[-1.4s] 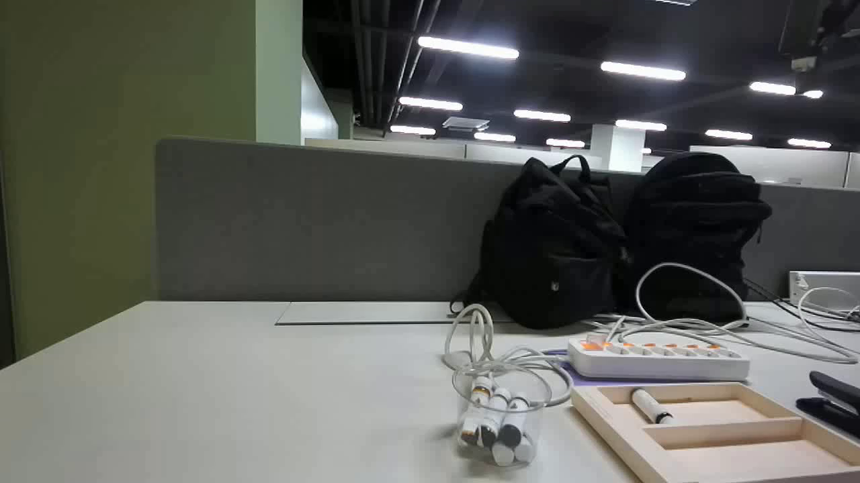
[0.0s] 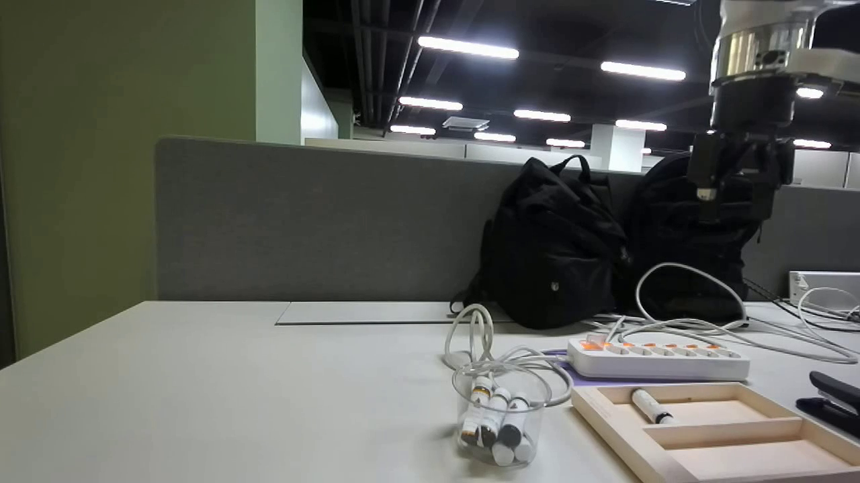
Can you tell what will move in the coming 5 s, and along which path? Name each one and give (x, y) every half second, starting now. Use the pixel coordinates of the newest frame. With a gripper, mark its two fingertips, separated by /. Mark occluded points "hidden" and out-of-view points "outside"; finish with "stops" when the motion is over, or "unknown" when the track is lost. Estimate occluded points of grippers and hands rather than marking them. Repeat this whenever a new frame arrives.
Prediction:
white marker with black band: (652, 408) (652, 408) (652, 408) (652, 408) (652, 408) (655, 404) (642, 372) (580, 328) (521, 309) (512, 311) (509, 365)
black robot gripper: (708, 224)/(762, 219) (706, 248)/(757, 245) (691, 319)/(738, 313) (673, 399)/(718, 386) (652, 429)/(688, 421) (660, 422)/(672, 417) (637, 390)/(649, 385) (574, 349)/(588, 346) (517, 334)/(532, 332) (507, 339)/(521, 337) (513, 358)/(543, 358)

